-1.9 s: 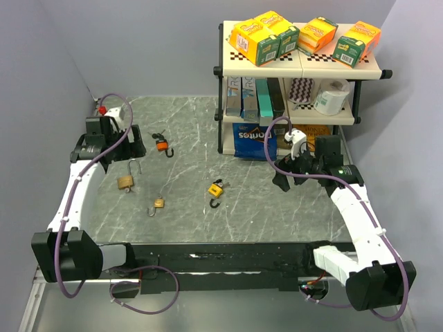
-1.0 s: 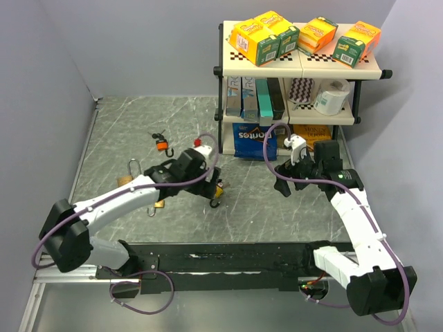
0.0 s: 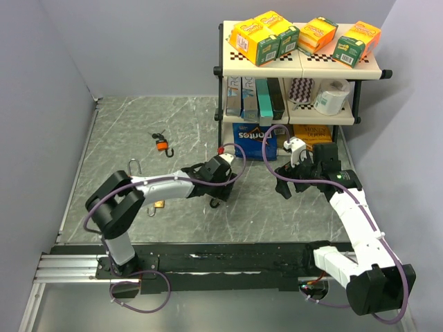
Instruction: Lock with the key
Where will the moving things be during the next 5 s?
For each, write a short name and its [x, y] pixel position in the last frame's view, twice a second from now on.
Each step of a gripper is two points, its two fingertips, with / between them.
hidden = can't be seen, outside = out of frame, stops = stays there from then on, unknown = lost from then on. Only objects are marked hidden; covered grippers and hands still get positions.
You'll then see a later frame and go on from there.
yellow padlock: [215, 193] [216, 193] [216, 193] [215, 194] [216, 198] [216, 212] [217, 213] [217, 214] [217, 214] [217, 204] [214, 187]
keys of yellow padlock: hidden hidden hidden hidden [226, 191] [229, 208] hidden hidden hidden hidden hidden
robot's left gripper: [210, 187]/[227, 194] [208, 186]/[221, 193] [206, 187]/[219, 194] [208, 190]/[216, 196] [217, 196]/[220, 205] [219, 208]/[219, 215] [219, 210]/[219, 216] [218, 211]/[219, 217] [218, 210]/[218, 216] [195, 176]/[199, 188] [194, 172]/[201, 182]
robot's right gripper: [277, 189]/[295, 177] [276, 189]/[294, 177] [275, 190]/[293, 177] [275, 184]/[292, 170] [268, 192]/[279, 168] [241, 216]/[239, 187] [224, 217]/[219, 198] [221, 216]/[217, 201] [219, 215]/[216, 205] [224, 204]/[222, 194] [220, 190]/[220, 179]

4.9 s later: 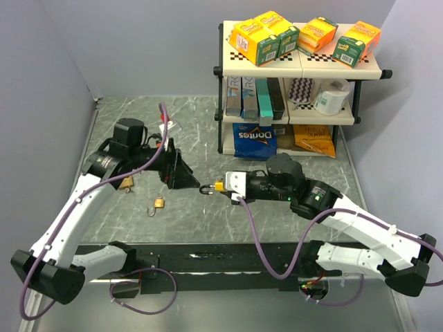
yellow padlock: [215, 187] [213, 187] [213, 184] [216, 176] [215, 182] [215, 184] [215, 185] [215, 183] [214, 182] [213, 179] [211, 177]
keys of yellow padlock: hidden hidden hidden [234, 184] [233, 191] [233, 192] [234, 193] [234, 191] [233, 189] [232, 186] [231, 184]
robot's left gripper: [192, 172]/[200, 184] [198, 174]/[204, 185] [199, 181]/[207, 192] [184, 172]/[193, 192] [199, 180]/[202, 191] [202, 186]/[204, 201] [208, 188]/[208, 195] [210, 192]/[210, 193] [212, 193]/[212, 193] [209, 189]/[210, 189] [209, 187]/[209, 188]
robot's right gripper: [221, 191]/[221, 179] [219, 190]/[219, 179] [217, 188]/[218, 177] [220, 180]/[221, 170] [219, 188]/[218, 178] [219, 188]/[218, 179] [219, 191]/[218, 182] [219, 189]/[219, 180] [217, 189]/[217, 180] [213, 184]/[212, 176] [211, 181]/[210, 174]

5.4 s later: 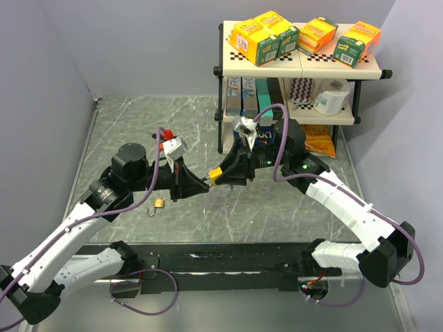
yellow padlock: [212, 177] [219, 181] [219, 182] [219, 183] [217, 185] [214, 187] [211, 189] [212, 190] [212, 191] [210, 195] [206, 196]
keys of yellow padlock: [231, 184] [236, 183] [237, 191] hidden hidden [229, 189] [226, 194] [226, 196] [227, 197] hidden hidden
robot's left gripper: [209, 187]/[209, 188] [211, 188]/[212, 189] [213, 189]/[213, 190] [216, 189]/[216, 190] [218, 193]/[218, 193] [208, 190]/[208, 191] [207, 194]/[207, 195] [208, 195]/[208, 196] [208, 196]/[208, 197] [203, 199]/[203, 200] [200, 203]/[200, 203]
robot's right gripper: [213, 181]/[212, 173] [225, 197]/[222, 181] [224, 193]/[223, 185] [222, 193]/[220, 185] [219, 196]/[218, 188] [228, 197]/[226, 182] [230, 193]/[229, 183] [226, 191]/[225, 184] [224, 189]/[224, 189] [235, 189]/[235, 189] [282, 184]/[282, 184]

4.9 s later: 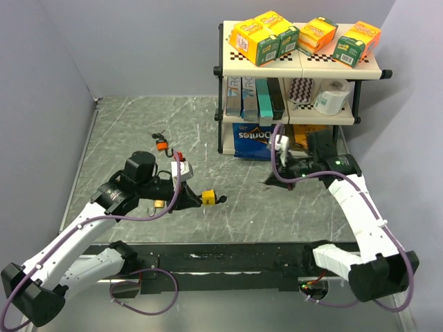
yellow padlock: [206, 198] [206, 193] [206, 194] [206, 196] [209, 202] [212, 208] [212, 208] [214, 210] [215, 211] [216, 216] [216, 220]
robot's left gripper: [201, 203]/[201, 203] [201, 199]/[201, 199] [198, 193]/[199, 194] [199, 198]/[199, 199] [204, 206]/[204, 207] [207, 213]/[206, 213] [207, 213]/[207, 214] [209, 214]/[209, 215] [211, 216]/[210, 217] [212, 221]/[212, 222] [212, 224]/[212, 224]
robot's right gripper: [266, 182]/[266, 182] [309, 183]/[309, 183] [320, 183]/[321, 182] [306, 184]/[317, 170] [251, 202]/[252, 173] [238, 218]/[232, 190] [232, 214]/[228, 193] [228, 212]/[225, 196] [228, 214]/[224, 202] [227, 219]/[224, 209] [224, 222]/[222, 212]

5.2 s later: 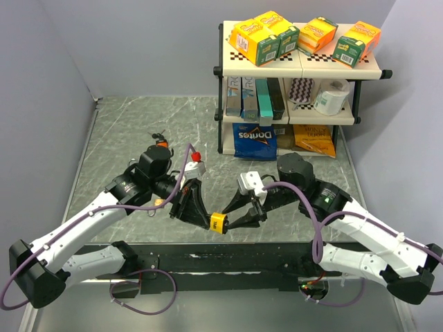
yellow padlock: [216, 222] [219, 208] [222, 199] [221, 199] hidden hidden hidden [302, 184] stops
robot's left gripper: [211, 226]/[211, 226] [213, 209]/[213, 209] [220, 202]/[220, 202] [220, 201]/[221, 201] [214, 193]/[221, 198] [190, 170]/[203, 178] [180, 158]/[198, 164] [177, 158]/[195, 166] [173, 161]/[192, 165] [161, 146]/[180, 145] [154, 135]/[174, 130]
robot's right gripper: [224, 225]/[220, 212] [238, 196]/[241, 170] [225, 209]/[223, 182] [223, 203]/[221, 185] [227, 201]/[226, 186] [269, 187]/[278, 178] [295, 194]/[306, 192] [295, 183]/[306, 182] [294, 184]/[306, 184] [290, 177]/[309, 177] [289, 153]/[311, 149]

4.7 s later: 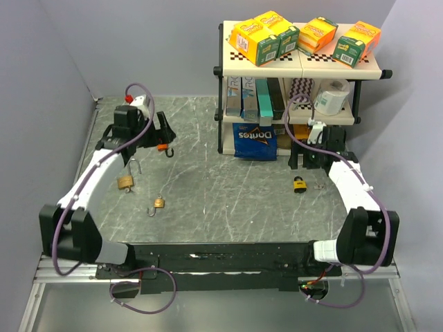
orange padlock with keys: [163, 145] [163, 145] [163, 145] [163, 145] [176, 153] [193, 190] [202, 212] [204, 217] [204, 217] [206, 213] [213, 201]
robot's left gripper: [154, 139]/[175, 135] [154, 138]/[173, 134] [153, 149]/[170, 146] [157, 145]/[166, 144] [173, 152]/[181, 152] [194, 186]/[198, 189] [204, 206]/[206, 209] [207, 211]/[209, 214] [208, 212]/[209, 214] [199, 196]/[201, 201] [186, 189]/[189, 202]
robot's right gripper: [289, 164]/[311, 162] [286, 149]/[308, 141] [283, 153]/[304, 142] [281, 153]/[301, 144] [261, 178]/[274, 159] [240, 201]/[239, 173] [222, 222]/[213, 197] [213, 219]/[207, 205] [210, 219]/[206, 209] [211, 215]/[209, 208] [220, 200]/[220, 193]

